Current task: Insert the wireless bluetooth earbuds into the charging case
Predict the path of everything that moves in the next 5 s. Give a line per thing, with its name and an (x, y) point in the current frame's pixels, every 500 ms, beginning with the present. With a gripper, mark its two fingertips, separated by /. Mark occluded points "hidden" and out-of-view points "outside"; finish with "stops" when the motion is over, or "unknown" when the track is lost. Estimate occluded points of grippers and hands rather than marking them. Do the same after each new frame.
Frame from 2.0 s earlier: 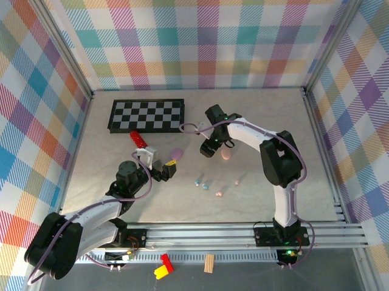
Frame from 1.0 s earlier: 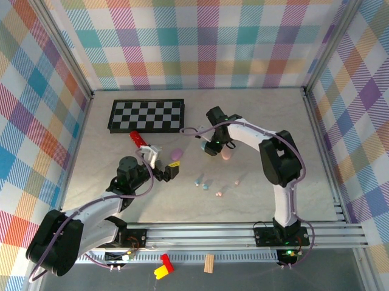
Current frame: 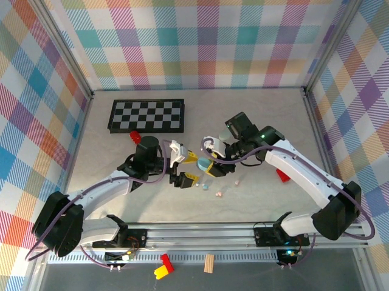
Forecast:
blue charging case: (204, 164) (201, 165) (200, 166) (201, 167) (201, 166) (201, 165) (203, 163) (202, 163) (195, 153) (186, 141) (182, 135)
robot's left gripper: (198, 161)/(199, 178) (201, 164)/(201, 177) (202, 167)/(202, 175) (202, 168)/(201, 175) (201, 167)/(201, 173) (201, 168)/(201, 174) (202, 165)/(202, 172) (203, 166)/(202, 172) (198, 159)/(198, 166) (184, 142)/(186, 147) (182, 137)/(184, 143)
robot's right gripper: (207, 172)/(208, 165) (204, 173)/(205, 166) (204, 174)/(205, 167) (205, 175)/(206, 160) (208, 167)/(212, 152) (208, 160)/(214, 146) (209, 165)/(212, 148) (206, 158)/(208, 149) (207, 159)/(211, 146) (212, 152)/(221, 151) (199, 186)/(208, 190)

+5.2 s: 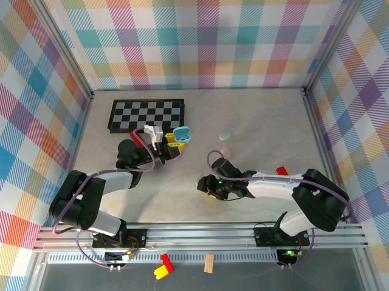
blue charging case: (182, 135) (182, 135) (182, 135) (182, 135) (182, 134) (182, 134) (182, 134) (182, 134) (182, 134) (182, 135) (189, 144)
robot's left gripper: (182, 137)/(184, 143) (182, 137)/(184, 143) (182, 137)/(184, 142) (182, 137)/(184, 142) (182, 137)/(184, 142) (182, 136)/(184, 142) (182, 136)/(184, 142) (182, 137)/(184, 142) (182, 137)/(184, 142) (182, 137)/(185, 142) (190, 149)/(192, 155)
robot's right gripper: (199, 188)/(208, 193) (197, 184)/(205, 189) (198, 177)/(205, 180) (198, 176)/(204, 179) (198, 178)/(203, 180) (197, 180)/(200, 181) (195, 180)/(199, 181) (198, 179)/(201, 180) (218, 170)/(221, 170) (223, 168)/(227, 168) (213, 153)/(217, 152)

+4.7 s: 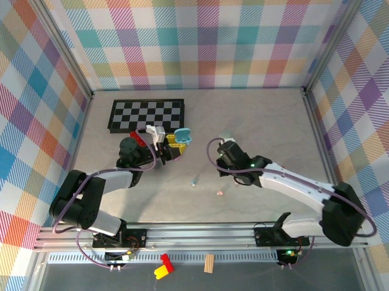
blue charging case: (183, 136) (193, 150) (196, 155) (196, 154) (196, 152) (186, 142) (170, 126) (165, 122) stops
blue earbud: hidden hidden hidden hidden (198, 158) (189, 146) (176, 129) (171, 123) stops
robot's left gripper: (183, 139)/(185, 145) (193, 153)/(194, 160) (195, 158)/(196, 164) (195, 158)/(196, 164) (196, 156)/(197, 163) (189, 147)/(191, 153) (169, 128)/(172, 133) (165, 125)/(168, 129) stops
robot's right gripper: (221, 163)/(224, 162) (207, 152)/(210, 149) (200, 156)/(202, 153) (199, 156)/(202, 154) (198, 158)/(202, 153) (206, 157)/(214, 149) (189, 183)/(199, 177) (187, 185)/(196, 178) (194, 184)/(202, 177) (203, 181)/(211, 175) (202, 177)/(211, 171)

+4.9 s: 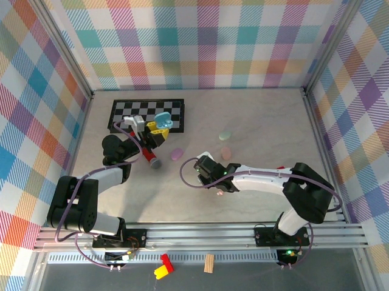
blue charging case: (163, 120) (161, 119) (159, 118) (159, 118) (159, 118) (174, 127) (190, 136) (197, 141) stops
blue earbud: (169, 122) (167, 121) (165, 120) (165, 119) (165, 119) (180, 128) (192, 135) hidden hidden hidden hidden
robot's left gripper: (164, 124)/(167, 128) (160, 122)/(163, 126) (160, 122)/(163, 126) (160, 122)/(163, 126) (160, 122)/(163, 126) (171, 127)/(174, 132) (189, 137)/(193, 143) (196, 143)/(200, 149) stops
robot's right gripper: (204, 177)/(214, 171) (192, 175)/(199, 170) (198, 180)/(203, 175) (199, 181)/(203, 177) (200, 180)/(203, 178) (203, 156)/(207, 155) (199, 143)/(202, 143) (194, 142)/(197, 142) (194, 142)/(196, 142) (195, 142)/(199, 142) (195, 141)/(201, 141)

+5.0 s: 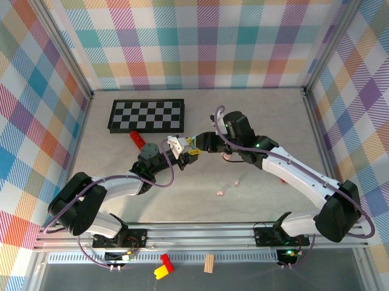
blue charging case: (198, 142) (198, 142) (198, 142) (198, 141) (198, 141) (198, 141) (199, 140) (198, 138) (201, 137) (198, 143) (195, 150)
robot's left gripper: (197, 143)/(201, 149) (198, 143)/(201, 149) (198, 143)/(201, 149) (198, 142)/(202, 148) (198, 142)/(202, 148) (198, 142)/(202, 149) (198, 139)/(202, 146) (199, 137)/(202, 144) (196, 134)/(204, 146) (183, 145)/(196, 163) (180, 149)/(193, 166)
robot's right gripper: (195, 141)/(201, 141) (196, 141)/(201, 141) (194, 143)/(199, 143) (195, 140)/(200, 140) (197, 142)/(202, 141) (192, 128)/(196, 127) (198, 133)/(205, 133) (199, 135)/(203, 140) (199, 133)/(200, 136) (204, 139)/(207, 141) (189, 149)/(193, 150)

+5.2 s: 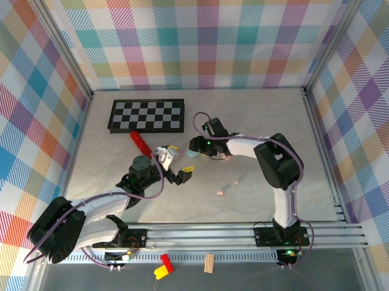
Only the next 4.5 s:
pink charging case: (226, 153) (226, 153) (226, 153) hidden hidden (219, 146) (211, 161) (206, 169) (203, 171) (200, 174)
robot's left gripper: (179, 150)/(193, 167) (180, 150)/(194, 166) (180, 151)/(194, 167) (180, 151)/(194, 167) (180, 151)/(194, 167) (184, 153)/(195, 170) (195, 161)/(198, 179) (199, 169)/(199, 186) (200, 172)/(199, 184) (201, 174)/(200, 183)
robot's right gripper: (191, 147)/(200, 149) (210, 142)/(225, 140) (221, 160)/(233, 156) (222, 155)/(230, 153) (223, 156)/(230, 153) (222, 154)/(227, 150) (213, 170)/(215, 163) (205, 178)/(206, 171) (204, 180)/(205, 173) (204, 181)/(205, 174)

